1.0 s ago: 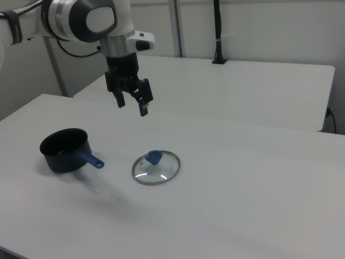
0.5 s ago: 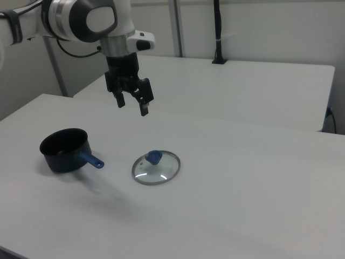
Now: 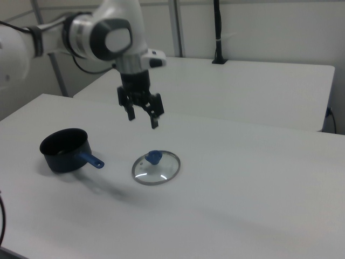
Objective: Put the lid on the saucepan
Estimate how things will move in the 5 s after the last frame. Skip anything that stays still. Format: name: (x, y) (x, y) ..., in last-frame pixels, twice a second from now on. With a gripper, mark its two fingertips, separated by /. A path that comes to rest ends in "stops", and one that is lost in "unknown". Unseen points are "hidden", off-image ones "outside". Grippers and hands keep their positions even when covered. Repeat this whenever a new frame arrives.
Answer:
glass lid with blue knob: (156, 167) (156, 167) (156, 167) (156, 167) (156, 167) (156, 167) (155, 158) (154, 143) (134, 136) (103, 133) (73, 131)
gripper: (155, 127)/(134, 120) (162, 150)/(141, 144) (163, 154)/(144, 148) (164, 155)/(146, 151) (164, 159)/(147, 156) (162, 163)/(149, 161) (163, 158)/(149, 156) (167, 135)/(153, 134) (133, 127)/(119, 126) (98, 122)/(85, 122) (76, 124)/(63, 124)

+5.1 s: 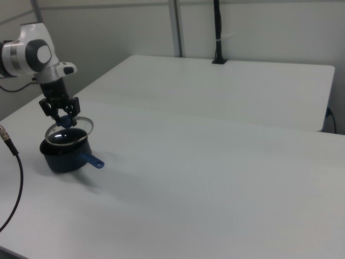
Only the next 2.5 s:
glass lid with blue knob: (69, 131) (66, 136) (63, 140) stops
gripper: (75, 125)/(61, 125) (72, 133)/(58, 134) (68, 134)/(55, 136) (66, 136)/(52, 137) (73, 130)/(53, 130) (90, 108)/(71, 106)

